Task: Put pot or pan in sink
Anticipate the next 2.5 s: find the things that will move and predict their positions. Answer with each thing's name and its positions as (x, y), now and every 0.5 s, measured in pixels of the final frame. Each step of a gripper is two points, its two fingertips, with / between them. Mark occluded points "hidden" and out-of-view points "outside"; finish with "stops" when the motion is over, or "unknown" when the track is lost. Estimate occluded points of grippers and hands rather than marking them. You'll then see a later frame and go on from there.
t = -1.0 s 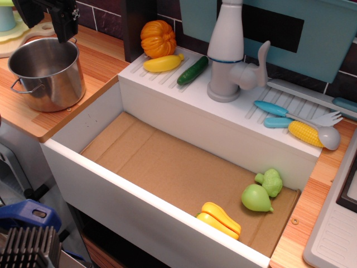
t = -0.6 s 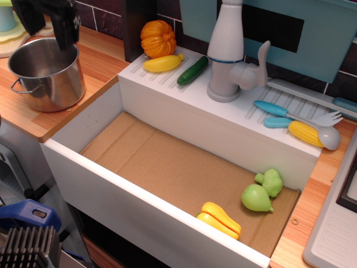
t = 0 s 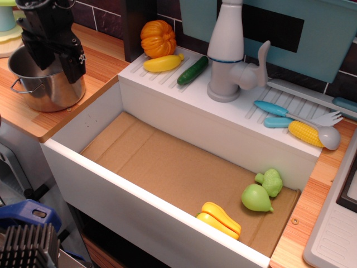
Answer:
steel pot: (48, 74) (48, 75) (49, 81) (66, 90) (94, 101) (122, 112)
black robot gripper: (45, 68)/(72, 82) (57, 81)/(78, 92) (69, 91)/(78, 97) (91, 100)/(95, 103) (120, 108)/(124, 111) (149, 116)/(153, 119)

